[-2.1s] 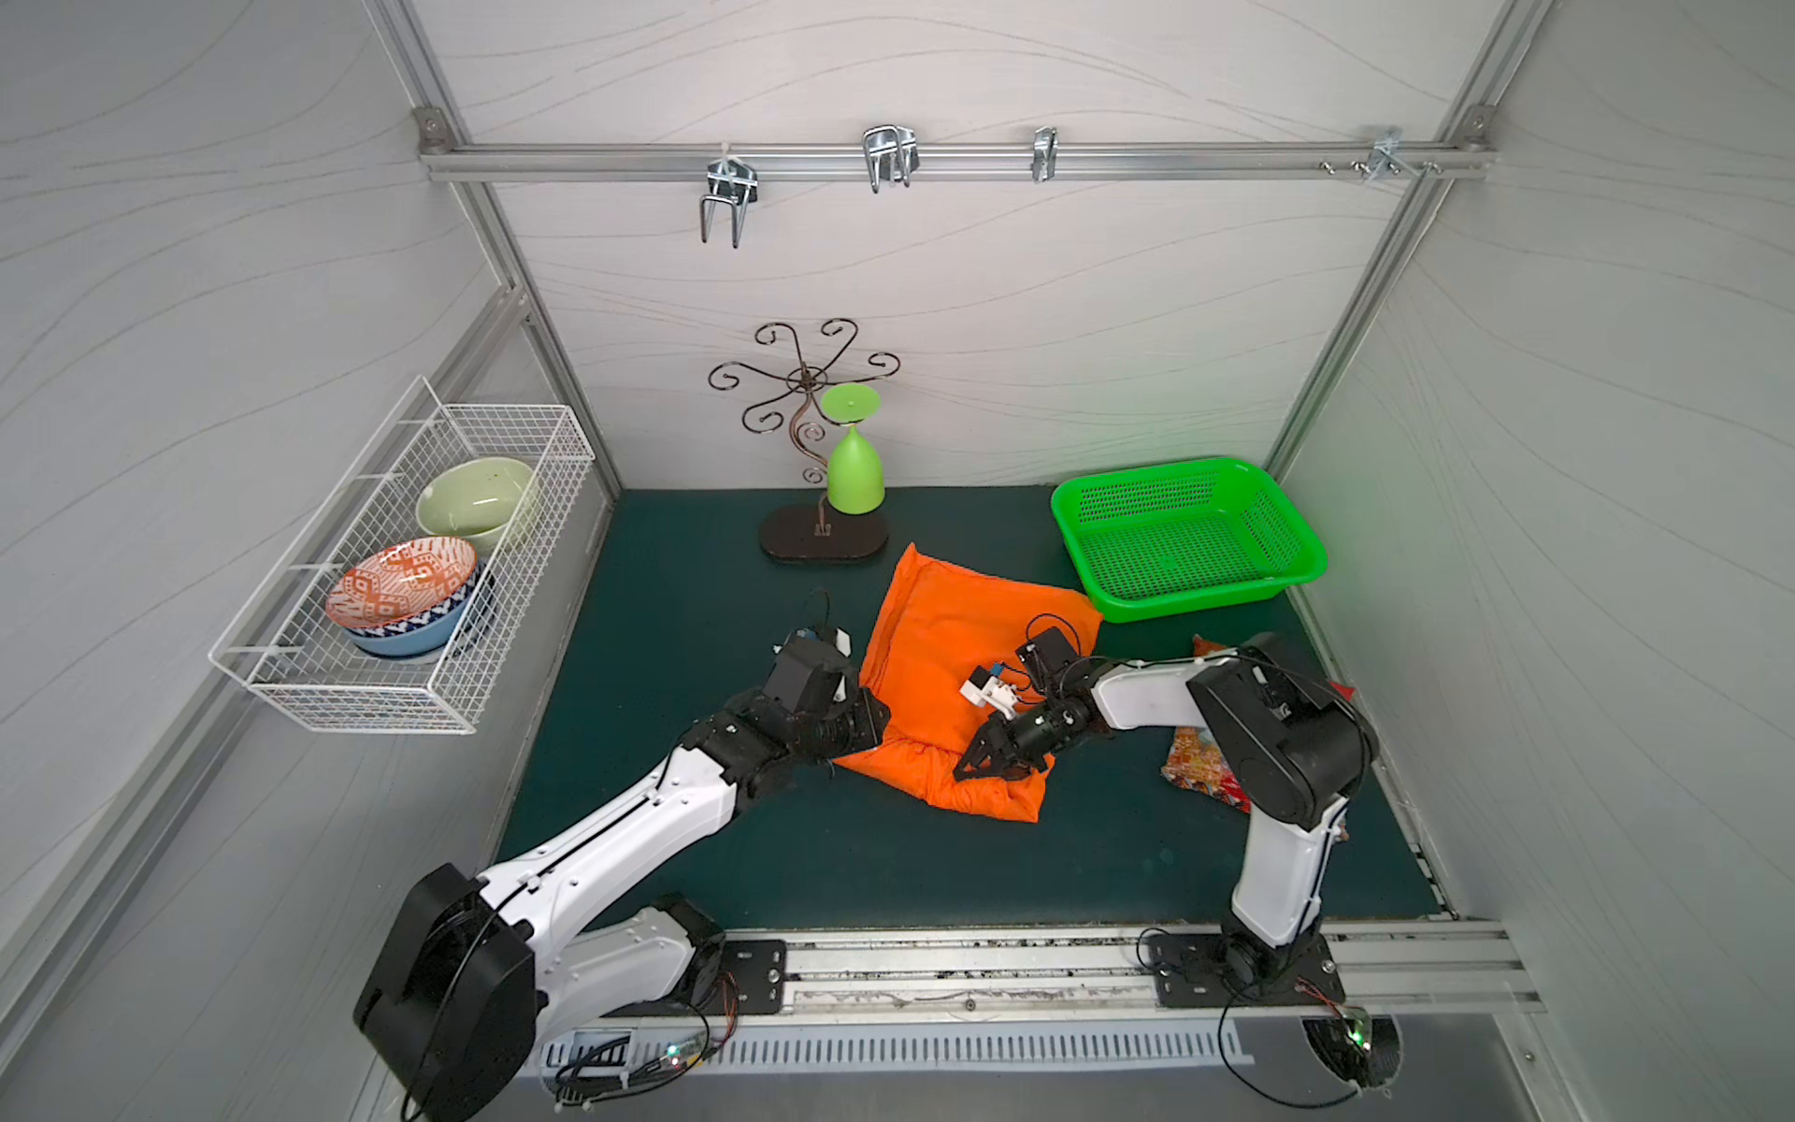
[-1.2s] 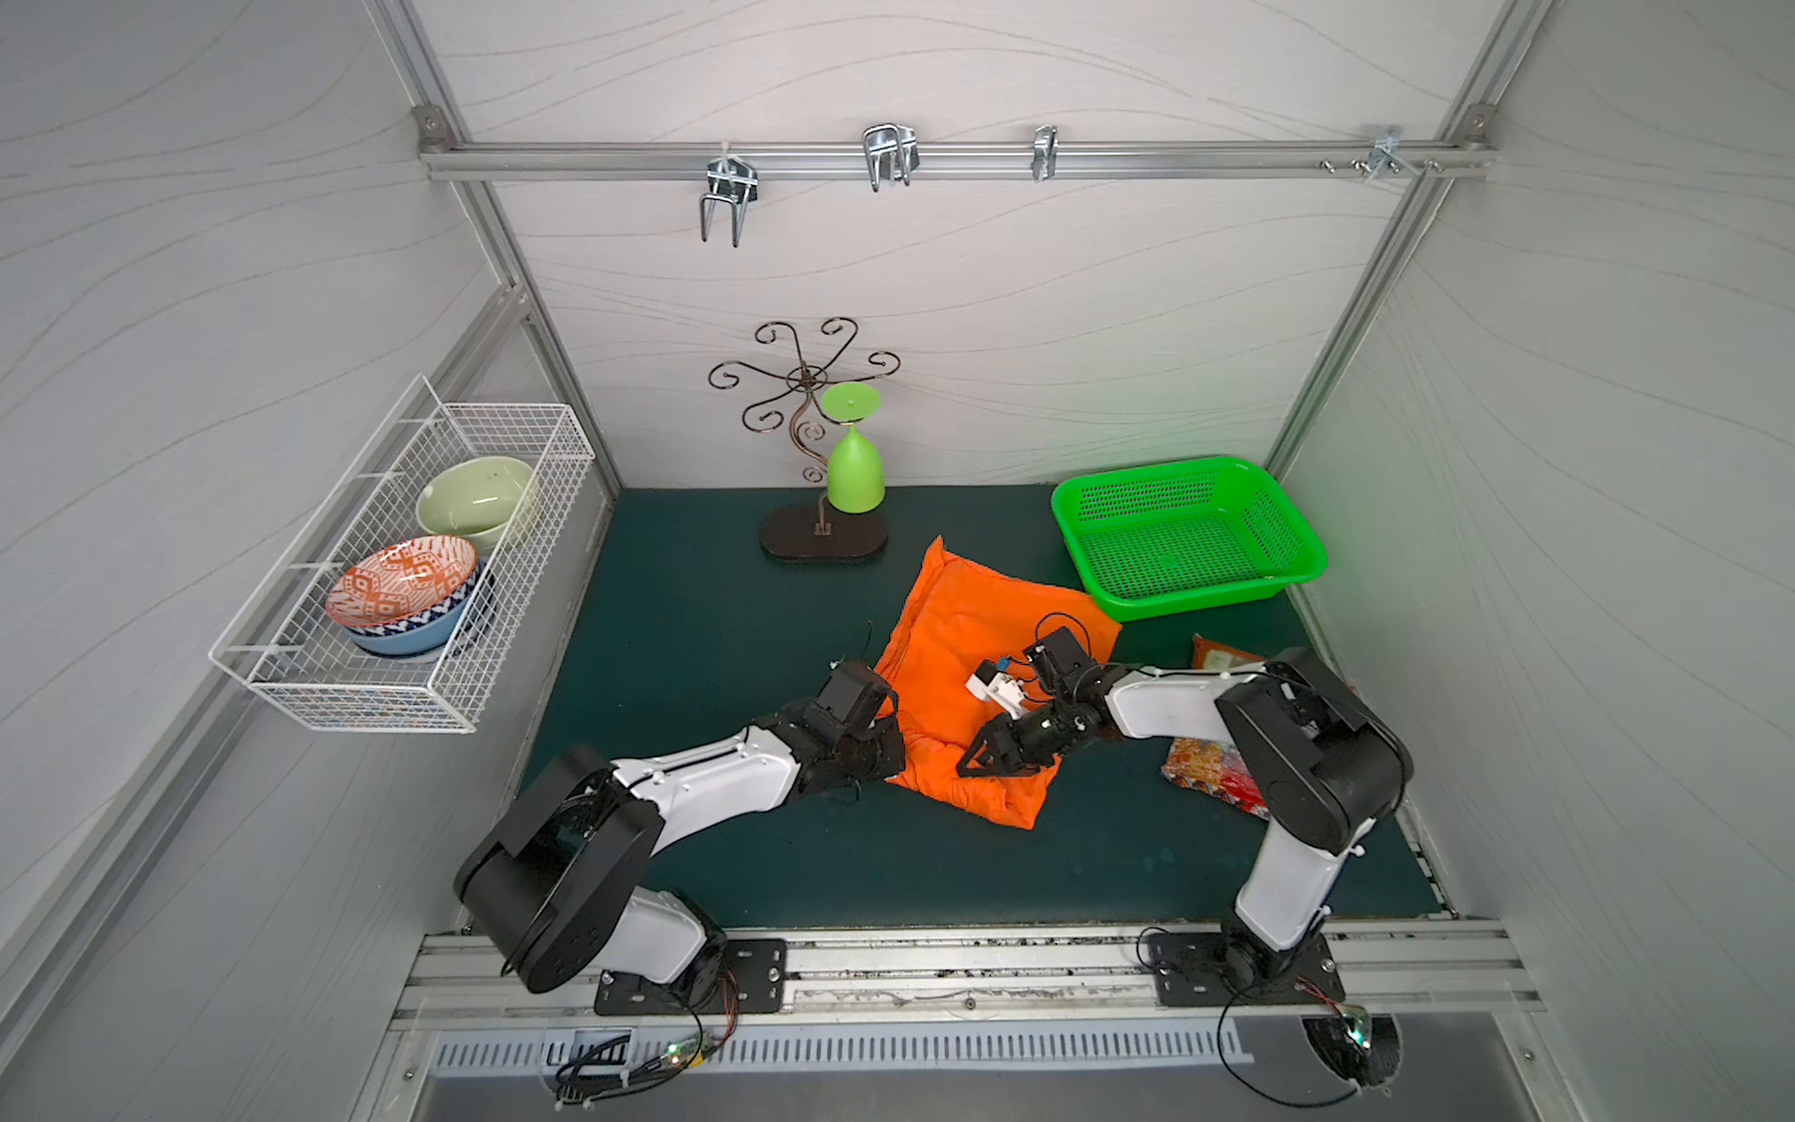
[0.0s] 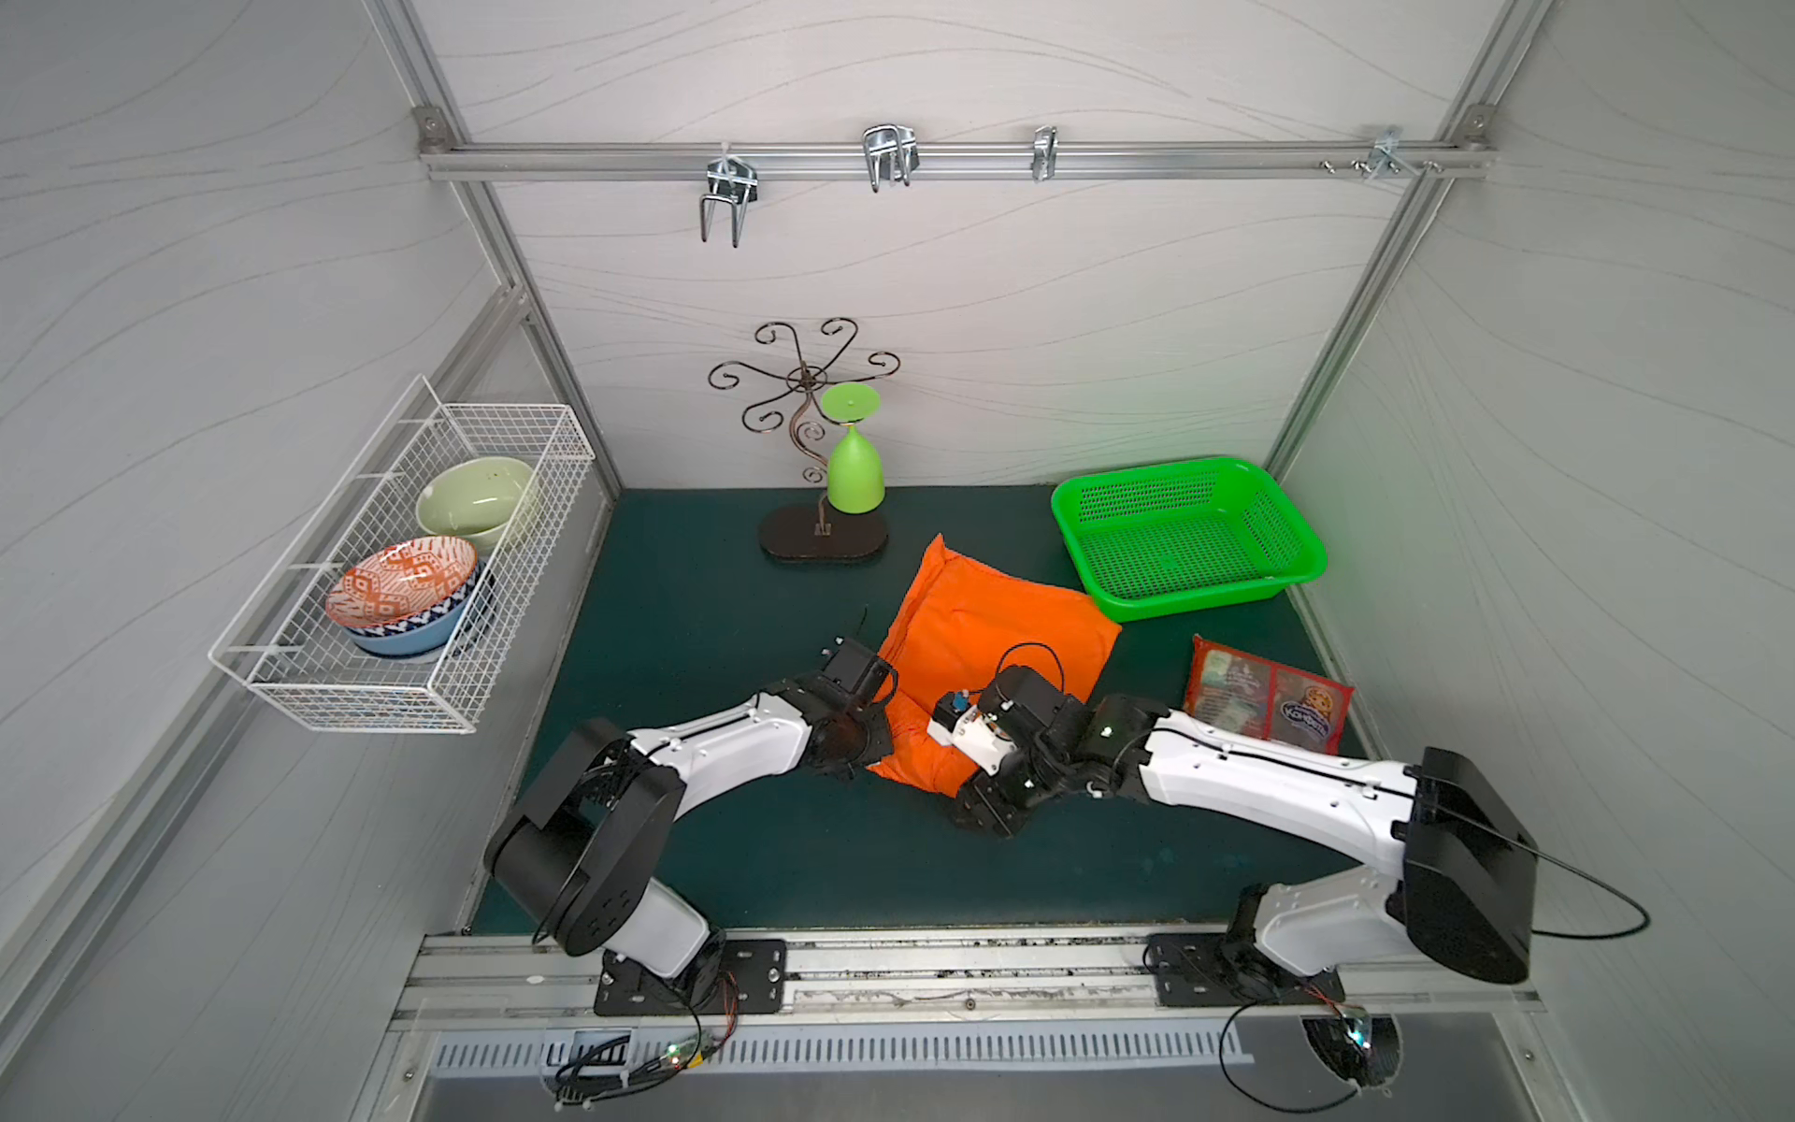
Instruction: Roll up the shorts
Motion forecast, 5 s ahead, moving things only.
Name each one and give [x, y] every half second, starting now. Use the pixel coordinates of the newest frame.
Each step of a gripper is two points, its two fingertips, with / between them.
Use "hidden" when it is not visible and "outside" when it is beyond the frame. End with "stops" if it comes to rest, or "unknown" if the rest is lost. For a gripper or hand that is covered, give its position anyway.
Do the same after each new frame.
robot's left gripper: [867, 748]/[875, 746] [867, 748]/[875, 745] [848, 738]/[879, 728] [836, 774]/[878, 745] [859, 728]/[892, 698] [874, 703]/[876, 702] [861, 715]/[865, 713] [857, 727]/[861, 725] [856, 730]/[860, 728] [844, 714]/[874, 700] [822, 727]/[860, 709]
robot's right gripper: [952, 819]/[970, 800] [958, 761]/[973, 754] [951, 760]/[965, 758] [948, 760]/[962, 758] [948, 760]/[961, 758] [950, 762]/[963, 759] [965, 814]/[988, 793] [922, 831]/[948, 776] [916, 802]/[935, 766] [927, 793]/[933, 785] [924, 787]/[930, 786]

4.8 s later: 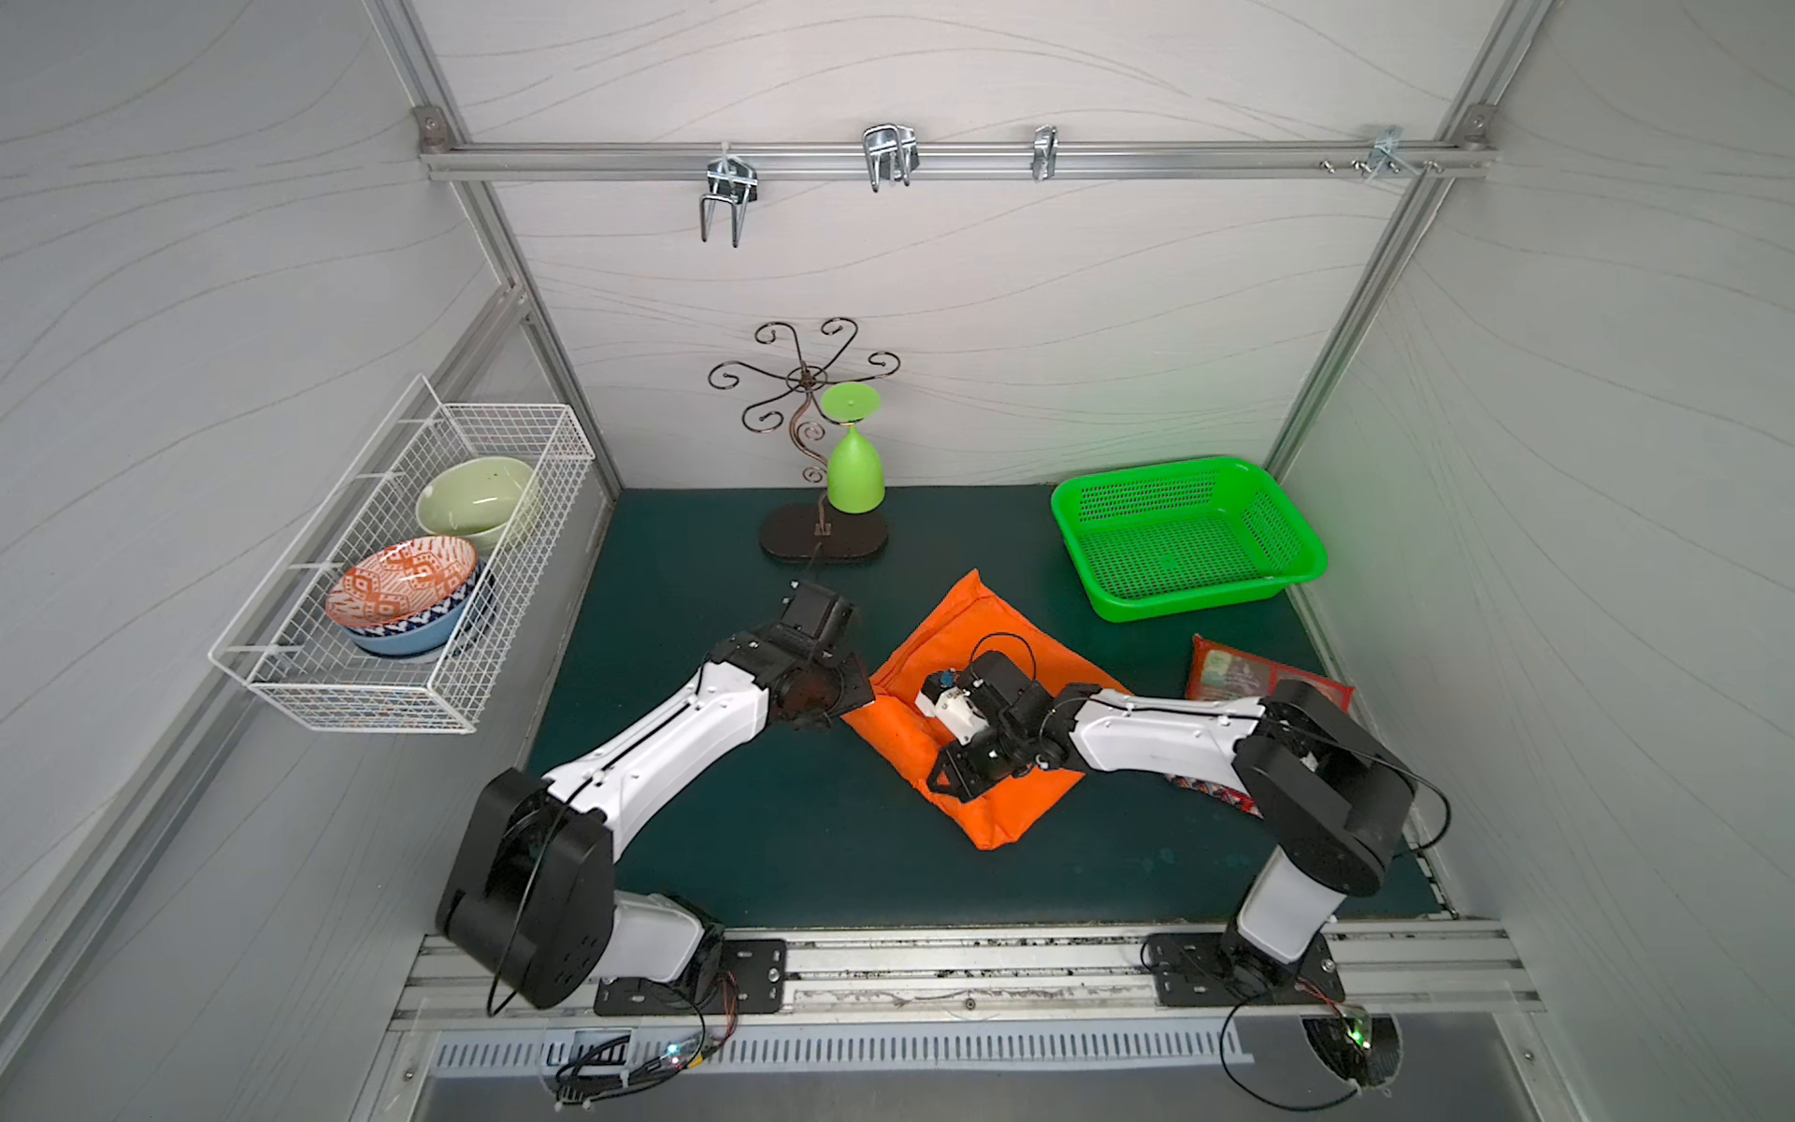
orange shorts: [987, 710] [989, 712] [991, 714] [992, 716] [986, 717] [965, 712] [963, 720] [962, 726] [960, 726] [952, 726] [945, 724]
robot's left gripper: [833, 702]/[867, 687] [837, 751]/[877, 725] [870, 727]/[906, 705] [884, 712]/[886, 711] [881, 722]/[884, 721] [850, 713]/[852, 712] [849, 714]/[852, 713] [851, 726]/[854, 725] [851, 725]/[854, 724] [814, 706]/[851, 683] [829, 748]/[868, 722]
robot's right gripper: [929, 789]/[936, 785] [924, 784]/[929, 785] [924, 783]/[928, 784] [926, 782]/[934, 783] [942, 807]/[960, 800] [989, 857]/[1013, 842] [946, 826]/[978, 787] [898, 838]/[927, 788] [910, 809]/[917, 800] stops

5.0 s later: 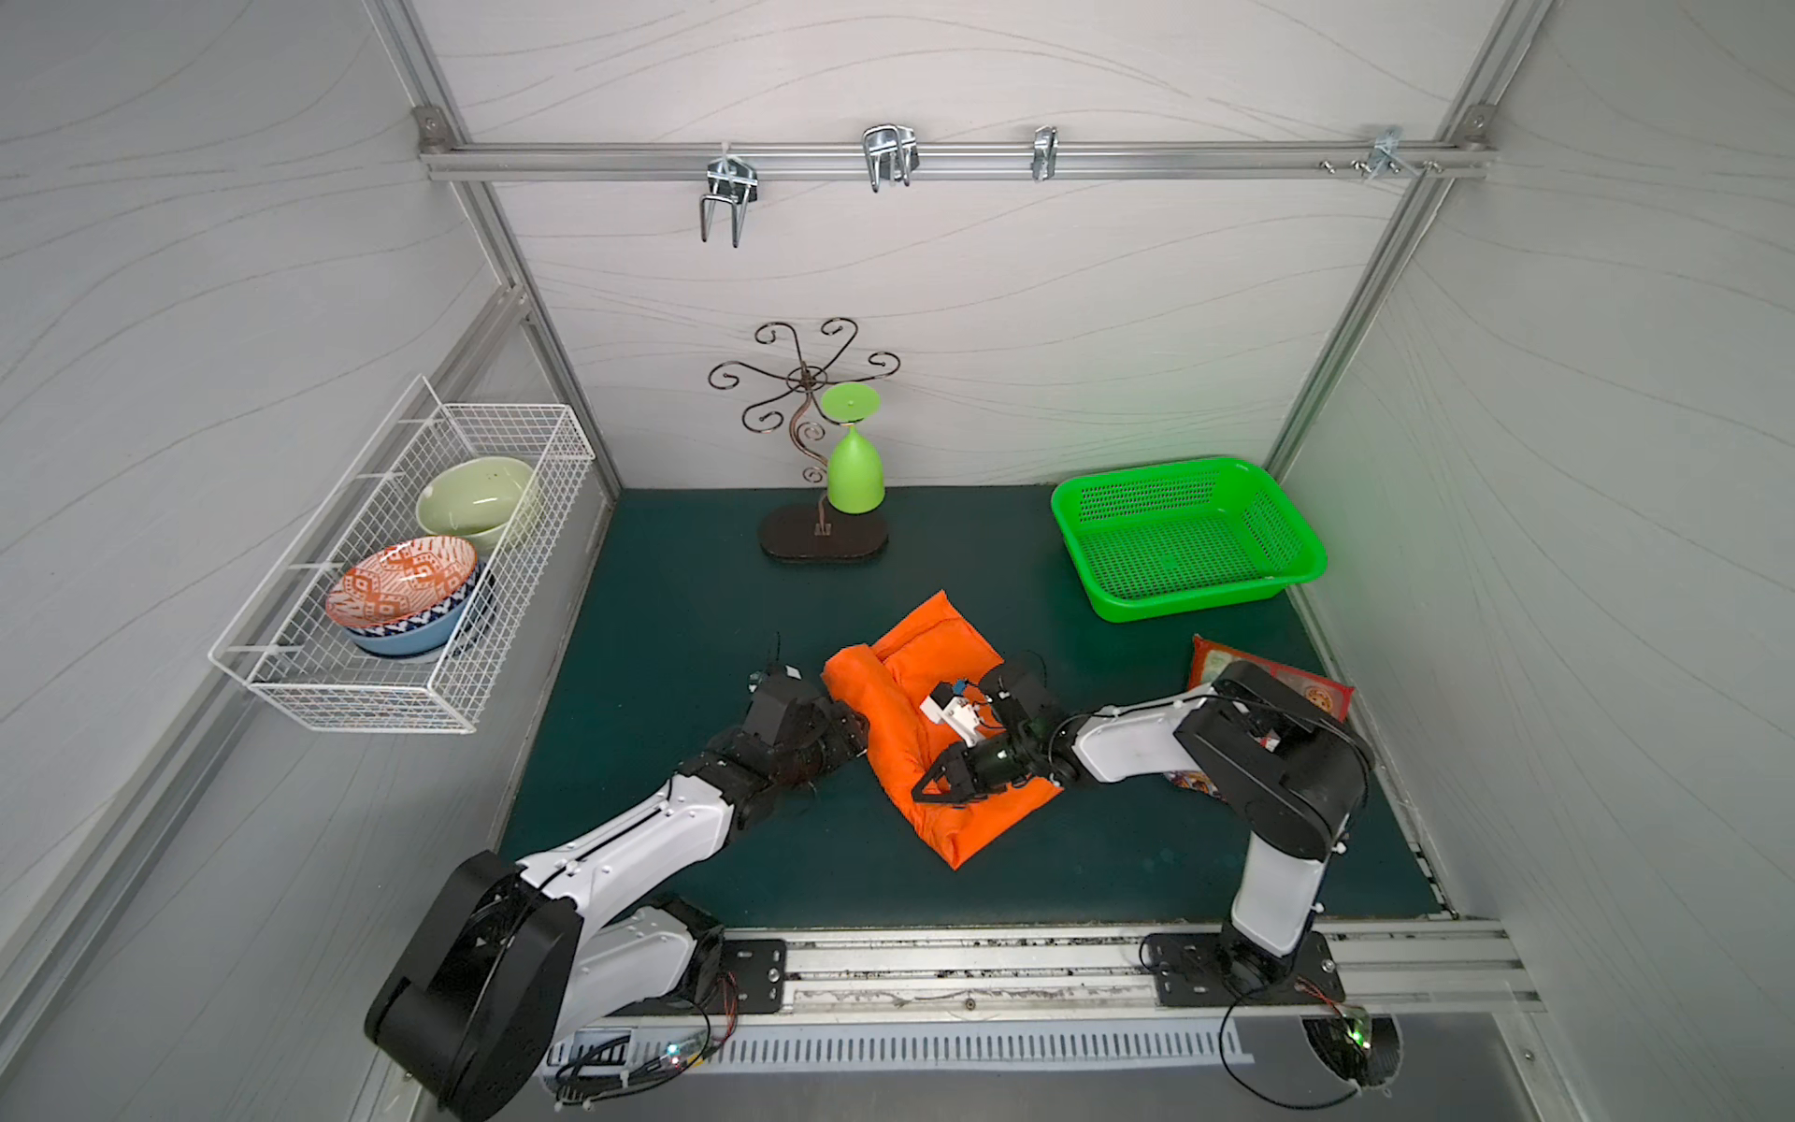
robot's left gripper: [829, 748]/[868, 722] [843, 726]/[879, 704] [872, 702]/[880, 698] [857, 712]/[865, 708] [851, 724]/[860, 720] [852, 726]/[860, 721] [850, 727]/[860, 721] [820, 707]/[852, 686] [830, 734]/[865, 710] [845, 723]/[872, 708] [860, 703]/[865, 700]
robot's right gripper: [914, 798]/[918, 798] [914, 797]/[918, 796] [924, 798]/[940, 794] [930, 812]/[962, 779] [895, 844]/[928, 796] [882, 852]/[925, 784] [909, 823]/[921, 807] [913, 818]/[925, 814] [910, 803]/[920, 809] [910, 801]/[921, 809] [933, 786]/[962, 785]

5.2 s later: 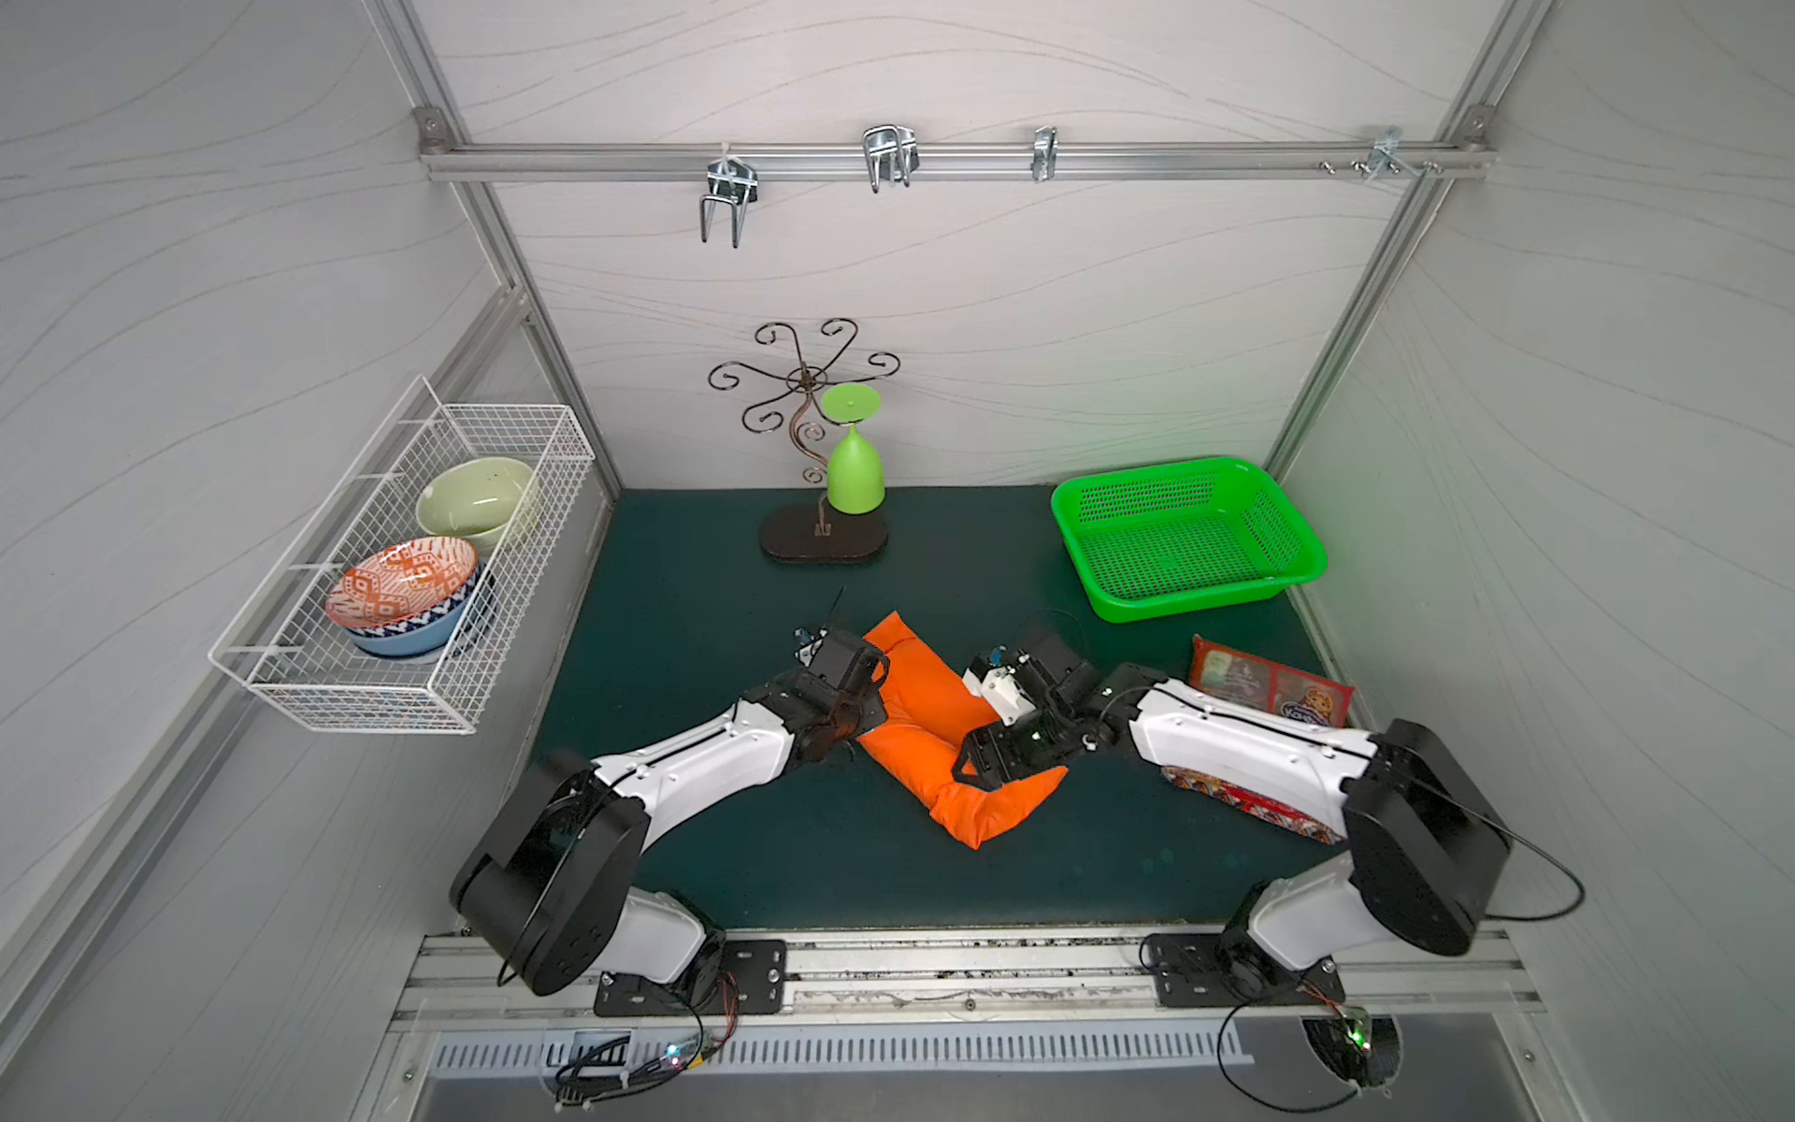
robot's left gripper: [858, 706]/[863, 703] [857, 716]/[862, 714] [859, 722]/[864, 719] [843, 718]/[871, 700] [833, 731]/[864, 710] [845, 710]/[877, 687] [871, 694]/[882, 687] [868, 694]/[872, 692] [858, 706]/[862, 703] stops
robot's right gripper: [954, 777]/[993, 763] [927, 833]/[966, 768] [904, 822]/[935, 763] [921, 799]/[934, 782] [924, 778]/[934, 780] [923, 772]/[931, 778] [923, 773]/[932, 779] [950, 778]/[975, 778] [927, 813]/[964, 768] [909, 812]/[938, 767] [924, 794]/[940, 780]

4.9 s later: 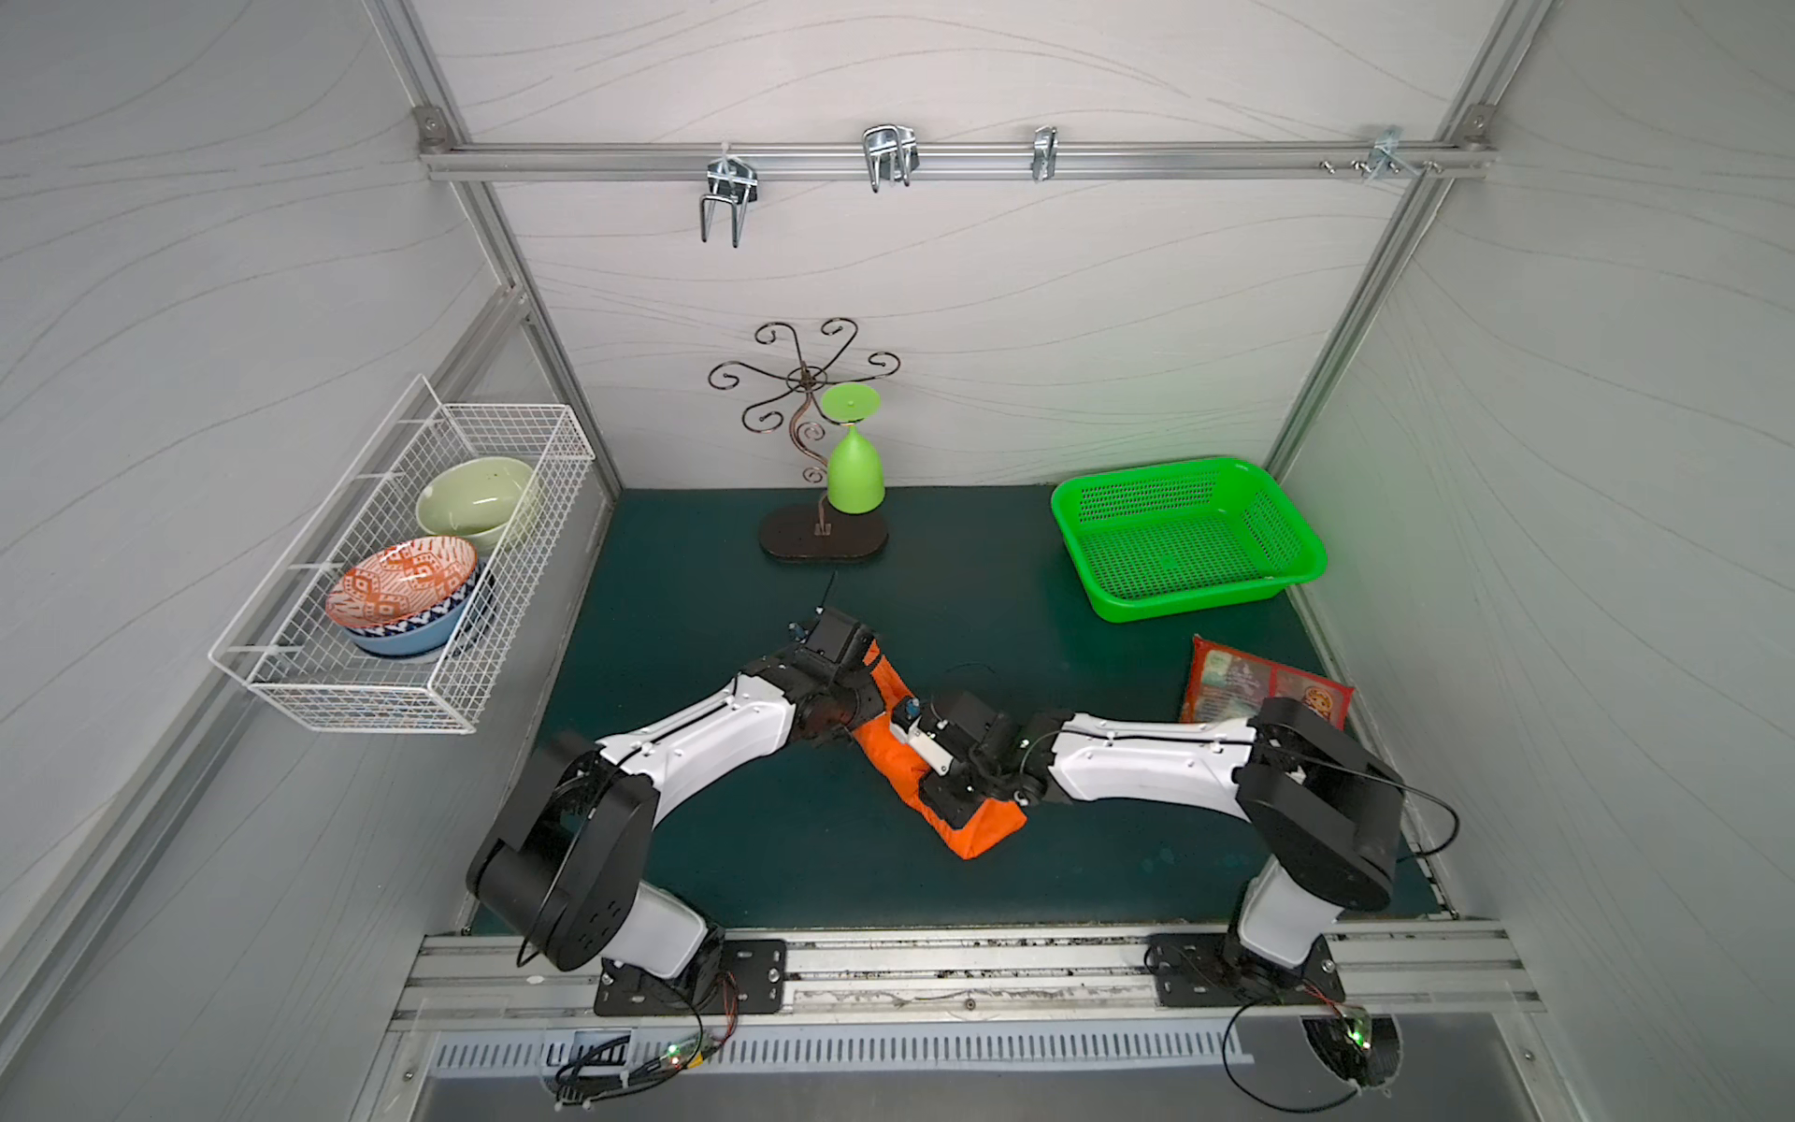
orange shorts: [928, 755] [920, 739] [912, 724] [914, 722] [917, 721] [915, 721] [912, 719] [930, 703] [977, 626] [1093, 504] [1157, 509]
robot's left gripper: [850, 715]/[876, 700] [841, 719]/[876, 699] [866, 720]/[899, 700] [890, 712]/[907, 702] [889, 711]/[905, 703] [886, 714]/[899, 707] [884, 715]/[895, 710] [846, 723]/[879, 709] [802, 716]/[837, 699] [803, 746]/[833, 727] [793, 789]/[820, 768]
robot's right gripper: [922, 797]/[938, 781] [921, 772]/[933, 773] [912, 765]/[922, 772] [909, 761]/[922, 771] [960, 717]/[986, 727] [920, 707]/[950, 720] [902, 709]/[913, 716] [915, 710]/[917, 712] [971, 622]/[973, 625] [1112, 484]/[1113, 487] [1173, 502]/[1175, 507]

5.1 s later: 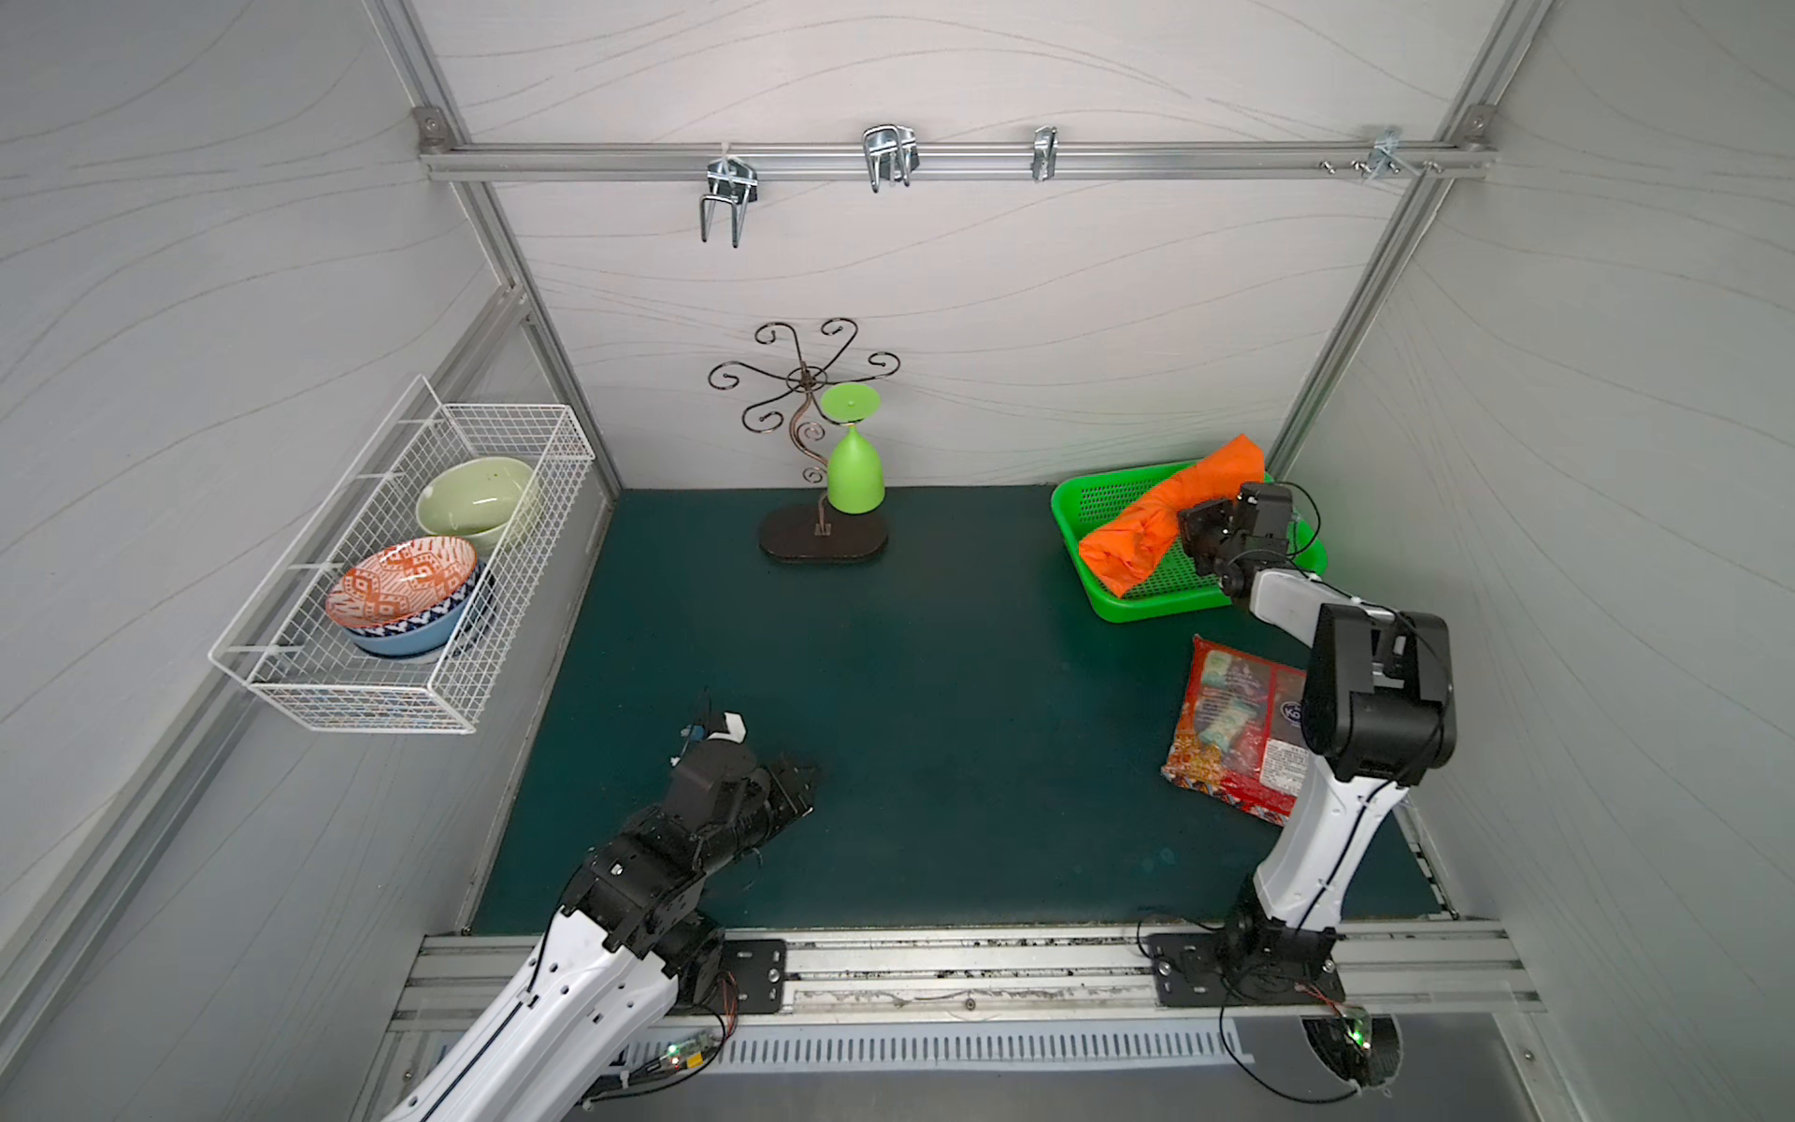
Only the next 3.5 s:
robot's left gripper: [792, 790]/[819, 769] [794, 804]/[821, 783] [797, 806]/[823, 785] [800, 805]/[826, 782] [788, 757]/[844, 721] [741, 648]/[812, 632] [653, 676]/[715, 653] [676, 663]/[741, 648]
robot's right gripper: [1181, 511]/[1182, 516] [1177, 528]/[1177, 533] [1161, 520]/[1164, 548] [1175, 509]/[1182, 567] [1164, 495]/[1187, 551] [1128, 609]/[1197, 617] [1167, 639]/[1239, 651] [1140, 655]/[1207, 659]

